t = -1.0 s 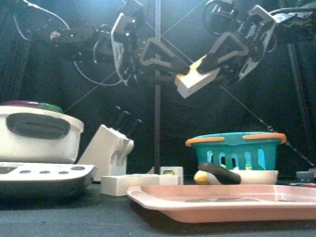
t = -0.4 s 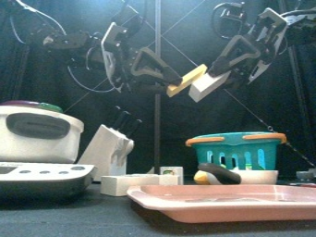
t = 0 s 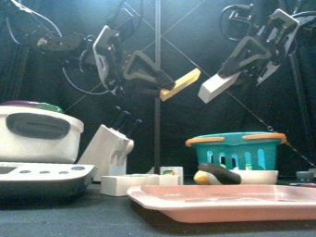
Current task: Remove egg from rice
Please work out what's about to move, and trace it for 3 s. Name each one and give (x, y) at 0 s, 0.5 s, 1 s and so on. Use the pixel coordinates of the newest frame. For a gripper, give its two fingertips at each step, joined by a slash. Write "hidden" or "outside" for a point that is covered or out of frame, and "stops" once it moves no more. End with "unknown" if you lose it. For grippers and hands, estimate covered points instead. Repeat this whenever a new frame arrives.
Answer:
yellow toy egg slice: (180, 85) (180, 84) (178, 88) (175, 92) (170, 95) (154, 97) (147, 101)
white toy rice block: (219, 85) (221, 88) (237, 104) (293, 115) hidden (229, 94) (172, 118)
left gripper: (173, 87)/(166, 94) (173, 87)/(166, 94) (170, 91)/(164, 96) (167, 95)/(161, 100) (162, 97)/(156, 102) (147, 99)/(142, 104) (140, 103)/(135, 108)
right gripper: (220, 75)/(227, 86) (222, 77)/(229, 89) (236, 94)/(244, 104) (291, 102)/(298, 114) outside (225, 84)/(237, 95) (167, 108)/(181, 118)

